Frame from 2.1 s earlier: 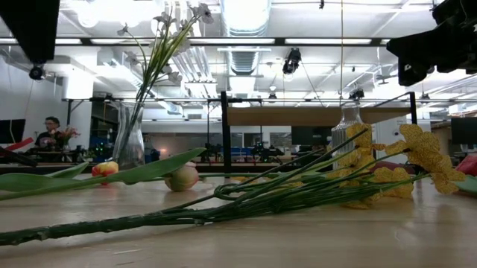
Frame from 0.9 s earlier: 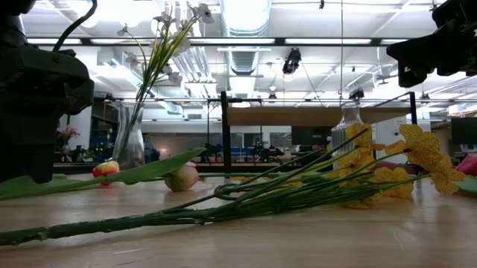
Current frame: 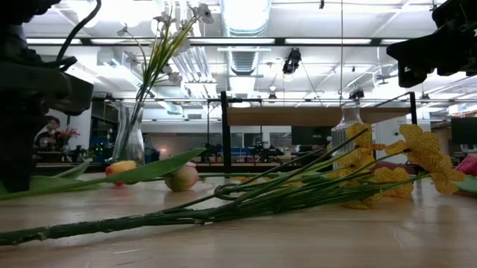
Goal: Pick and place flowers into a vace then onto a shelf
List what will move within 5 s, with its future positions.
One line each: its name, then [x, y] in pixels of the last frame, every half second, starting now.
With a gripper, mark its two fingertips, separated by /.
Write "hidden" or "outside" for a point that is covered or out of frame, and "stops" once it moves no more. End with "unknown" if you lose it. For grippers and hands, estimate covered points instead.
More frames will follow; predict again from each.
orange-yellow tulip: [63, 178] [93, 100] [106, 64] [119, 28] [127, 20] [132, 35] [136, 58] [138, 79] [138, 88] stops
robot's left gripper: [4, 201]/[4, 201] [80, 104]/[80, 103] outside outside outside [140, 9]/[140, 8] [139, 33]/[140, 32] [135, 33]/[143, 23] [134, 10]/outside outside outside

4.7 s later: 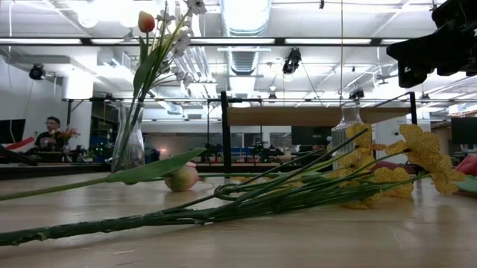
pink tulip: [112, 176] [112, 176] [112, 176] [112, 176] [110, 176] [114, 130] [123, 55] [139, 22] [153, 4] hidden hidden
dark red tulip: [291, 176] [291, 176] [291, 176] [291, 176] [291, 176] [293, 155] [297, 120] [296, 106] [295, 113] [285, 170] [231, 191]
robot's left gripper: outside [154, 4]/outside [107, 115]/[120, 115] [106, 167]/[119, 175] [95, 188]/[99, 196] [103, 145]/[103, 146] [120, 62]/[120, 61] [106, 5]/[106, 5] outside outside outside

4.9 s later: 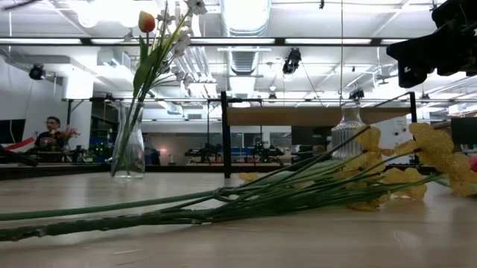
orange-yellow tulip: [138, 87] [138, 87] [138, 87] [138, 87] [139, 88] [140, 89] [141, 89] [144, 90] [150, 97] stops
pink tulip: hidden hidden hidden [123, 13] [138, 22] [144, 29] [151, 42] [156, 61] [156, 89] [157, 94] [157, 94]
smooth clear glass vase: [129, 141] [129, 141] [129, 141] [129, 141] [129, 141] [129, 141] [129, 141] [129, 141] [138, 141] [142, 141] [142, 141]
white flower bunch: [152, 77] [152, 77] [152, 77] [152, 77] [152, 77] [152, 77] [152, 78] [152, 80] [146, 89] [144, 91] [143, 91]
robot's left gripper: outside outside outside [137, 1]/[137, 1] [148, 11]/[148, 11] [155, 21]/[155, 21] [160, 35]/[160, 35] [162, 51]/[162, 51] [154, 63]/[160, 61] [155, 61]/[160, 58] [146, 25]/[145, 15]

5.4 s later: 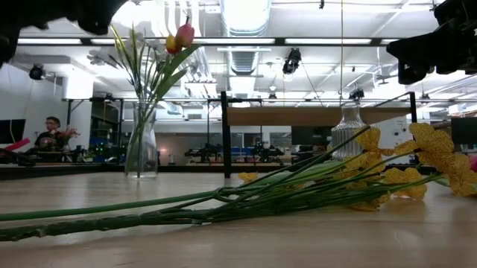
dark red tulip: [231, 191] [231, 191] [231, 191] [231, 191] [231, 191] [231, 191] [231, 191] [231, 191] [234, 190] [233, 144] [214, 51]
robot's left gripper: outside outside [195, 0]/outside [203, 59]/[195, 32] [196, 131]/[190, 124] [194, 166]/[189, 163] [176, 177]/[168, 173] [163, 203]/[150, 210] [156, 210]/[152, 213] [152, 149]/[152, 149] [195, 49]/[195, 49]

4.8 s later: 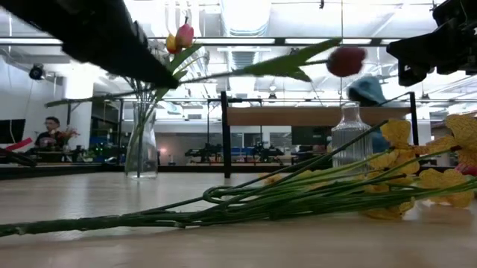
dark red tulip: [224, 75] [201, 15] [215, 3] [247, 6] [255, 5] [258, 7] [258, 8] [258, 8] [288, 6] [317, 6] [344, 13]
robot's left gripper: [175, 83]/[175, 83] outside outside outside outside outside [265, 0]/[265, 0] outside [257, 7]/outside [233, 1]/outside [220, 2]/outside
robot's right gripper: [388, 48]/[388, 49] [389, 44]/[388, 45] [400, 8]/[385, 23] outside outside outside outside outside outside outside outside

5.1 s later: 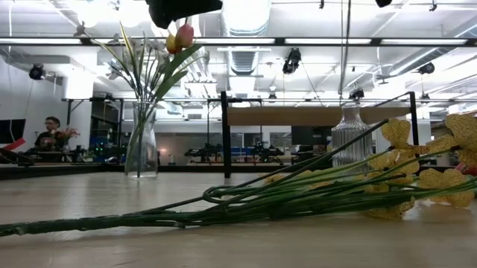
dark red tulip: [349, 15] [353, 35] [345, 56] [336, 78] [332, 78] stops
robot's left gripper: [219, 5]/outside [219, 5]/outside [219, 7]/outside [219, 7]/outside [214, 22]/[217, 9] [213, 26]/[216, 13] [213, 26]/[216, 13] outside outside [207, 75]/[200, 54] [210, 180]/[202, 189]
robot's right gripper: outside [346, 6]/[346, 6] [339, 37]/[338, 40] [357, 37]/[356, 48] [388, 17]/[383, 32] outside/[391, 5] outside outside outside outside outside

